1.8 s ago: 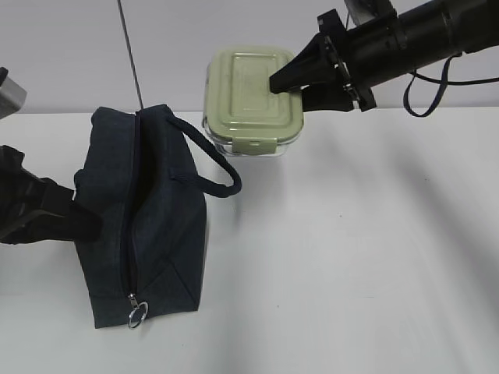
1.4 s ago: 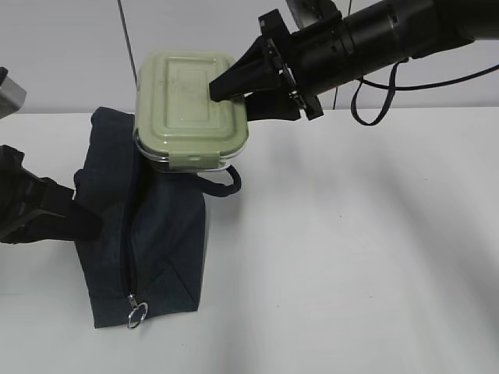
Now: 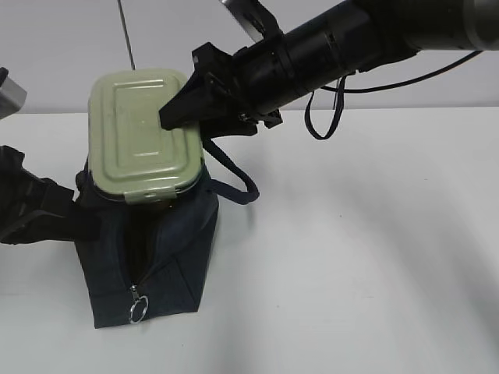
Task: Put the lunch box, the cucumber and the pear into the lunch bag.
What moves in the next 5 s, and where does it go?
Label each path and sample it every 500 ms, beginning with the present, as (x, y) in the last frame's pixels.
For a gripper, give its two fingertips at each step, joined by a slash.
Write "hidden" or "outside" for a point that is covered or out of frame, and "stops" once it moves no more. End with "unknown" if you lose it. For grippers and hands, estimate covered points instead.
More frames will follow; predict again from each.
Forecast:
green-lidded lunch box: (146, 136) (180, 167) (185, 185) (169, 193) (165, 206) (160, 216) (160, 217) (163, 217) (199, 208) (231, 209) (242, 215)
navy lunch bag: (145, 220) (153, 214) (156, 212) (154, 212) (151, 212) (148, 213) (147, 213) (149, 212) (189, 205) (222, 204) (231, 207)
robot's left gripper: (97, 230)/(97, 230) (98, 229)/(98, 229) (99, 228)/(99, 228) (98, 226)/(98, 226) (97, 225)/(97, 225) (97, 224)/(97, 224) (97, 224)/(97, 224) (98, 223)/(99, 223) (144, 218)/(144, 218) (194, 218)/(194, 218) (190, 220)/(190, 220)
robot's right gripper: (167, 118)/(187, 130) (198, 155)/(220, 160) (206, 156)/(228, 161) (168, 173)/(192, 176) (140, 170)/(178, 174) (174, 120)/(213, 114) (188, 146)/(218, 143) (207, 164)/(209, 164) (244, 151)/(245, 150) (280, 130)/(280, 129) (278, 159)/(279, 158)

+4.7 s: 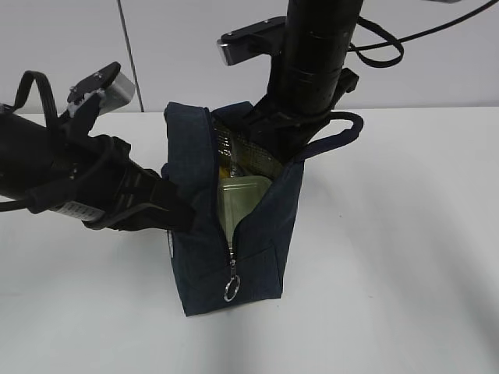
robot's left gripper: (192, 221)/(192, 221) (189, 219)/(190, 219) (176, 222)/(199, 223) (158, 215)/(181, 223) (157, 217)/(179, 226) (158, 203)/(182, 210) (157, 180)/(182, 184) (144, 180)/(168, 190) (142, 214)/(166, 223) (184, 232)/(210, 242) (194, 233)/(196, 233)
robot's right gripper: (287, 153)/(288, 153) (271, 163)/(283, 157) (264, 141)/(296, 126) (300, 58)/(341, 42) (428, 140)/(469, 111) (398, 233)/(438, 208) (378, 254)/(416, 233) (362, 276)/(398, 258) (359, 261)/(388, 243) (350, 263)/(378, 242) (306, 312)/(320, 289)

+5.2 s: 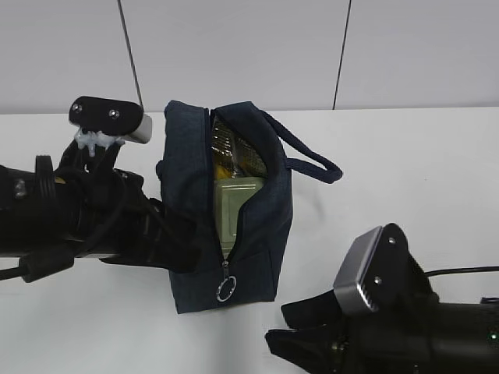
robot's right gripper: (275, 340)/(288, 316) (235, 327)/(247, 304) (222, 324)/(237, 298) (241, 332)/(256, 307) (236, 337)/(251, 310) (246, 340)/(262, 312) (228, 326)/(246, 299) (214, 328)/(236, 298) (204, 316)/(228, 289) (210, 299)/(236, 277) (237, 300)/(250, 290)

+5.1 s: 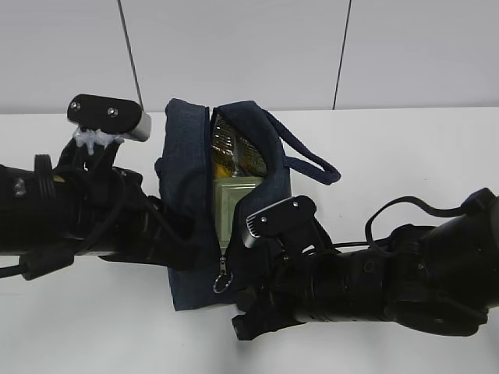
robot's right gripper: (238, 299)/(250, 291) (211, 312)/(230, 296) (205, 301)/(231, 284) (216, 285)/(243, 275) (231, 285)/(244, 280) (223, 294)/(236, 287) (222, 290)/(238, 280) (223, 293)/(238, 281) (221, 310)/(241, 289) (230, 306)/(251, 286) (213, 307)/(236, 282)

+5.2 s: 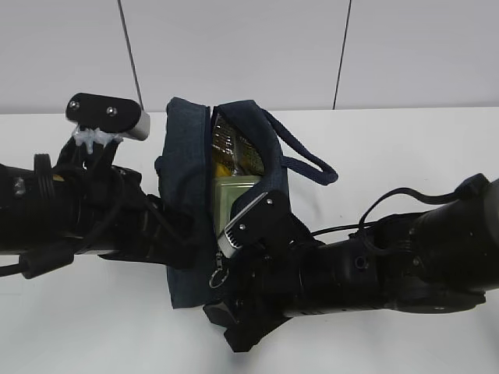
robot's right gripper: (210, 310)/(236, 279) (222, 322)/(243, 284) (212, 311)/(233, 274) (200, 301)/(224, 266) (197, 288)/(223, 258) (192, 302)/(217, 269) (189, 302)/(208, 277) (202, 288)/(216, 271) (218, 286)/(222, 281) (232, 268)/(232, 268) (234, 255)/(234, 255)

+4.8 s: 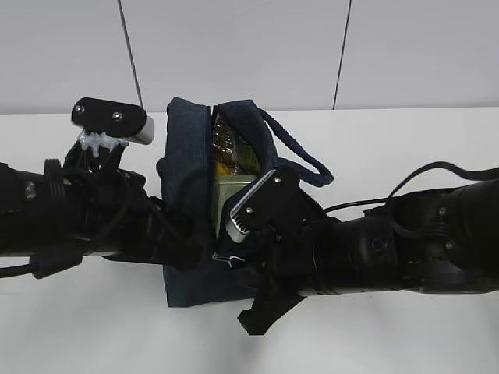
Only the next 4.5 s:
navy lunch bag: (220, 203) (220, 203) (220, 203) (220, 202) (219, 200) (218, 197) (216, 195) (212, 195) stops
robot's left gripper: (192, 229)/(193, 229) (192, 227)/(192, 227) (192, 227)/(192, 227) (192, 227)/(192, 227) (186, 217)/(193, 220) (175, 190)/(192, 196) (172, 183)/(189, 189) (181, 187)/(184, 188) (184, 191)/(184, 192) (185, 197)/(186, 198)
robot's right gripper: (237, 272)/(237, 272) (232, 227)/(232, 227) (226, 213)/(226, 213) (213, 183)/(213, 183) (211, 179)/(211, 179) (211, 177)/(211, 177) (214, 162)/(214, 162) (211, 151)/(211, 151) (208, 144)/(208, 144) (195, 121)/(195, 121)

